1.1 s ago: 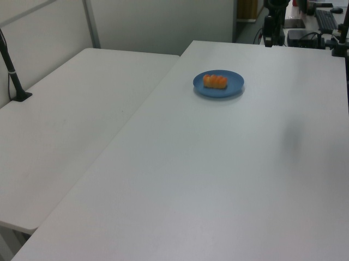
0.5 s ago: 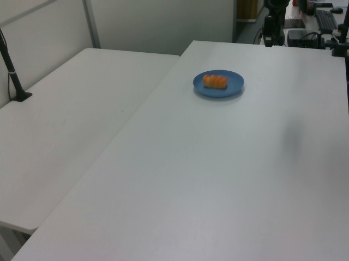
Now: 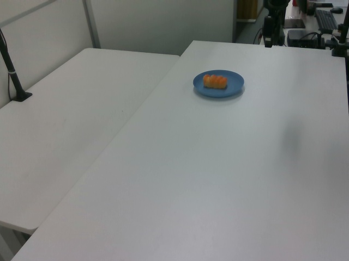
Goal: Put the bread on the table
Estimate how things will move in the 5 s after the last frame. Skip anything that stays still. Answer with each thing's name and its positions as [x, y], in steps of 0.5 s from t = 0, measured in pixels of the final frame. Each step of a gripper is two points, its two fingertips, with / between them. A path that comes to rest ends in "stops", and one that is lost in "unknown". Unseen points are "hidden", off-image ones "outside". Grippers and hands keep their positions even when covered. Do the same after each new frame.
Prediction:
golden bread roll: [215, 82] [215, 82] [215, 82] [215, 82] [215, 82] [215, 82] [215, 82] [215, 82] [214, 78] [214, 68] [213, 66]
gripper: [275, 36]/[268, 47] [273, 36]/[268, 47] [271, 28]/[267, 38] [256, 30]/[250, 40] [237, 48]/[231, 59] [226, 62]/[219, 72] [219, 73]/[210, 83] [215, 79]/[210, 85] [212, 79]/[210, 81] [213, 68]/[212, 70] [212, 63]/[211, 65]

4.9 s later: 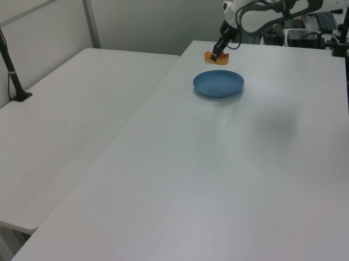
golden bread roll: [216, 58] [205, 87] [200, 116] [192, 145] [188, 156] stops
gripper: [215, 59]/[213, 60] [203, 85]/[202, 87] [198, 115]/[196, 118] [190, 144]/[189, 147] [187, 157]/[185, 161] [186, 153]/[180, 163] [188, 147]/[178, 163] [186, 123]/[174, 137] [208, 96]/[198, 111] [250, 51]/[244, 63] [282, 37]/[275, 47]

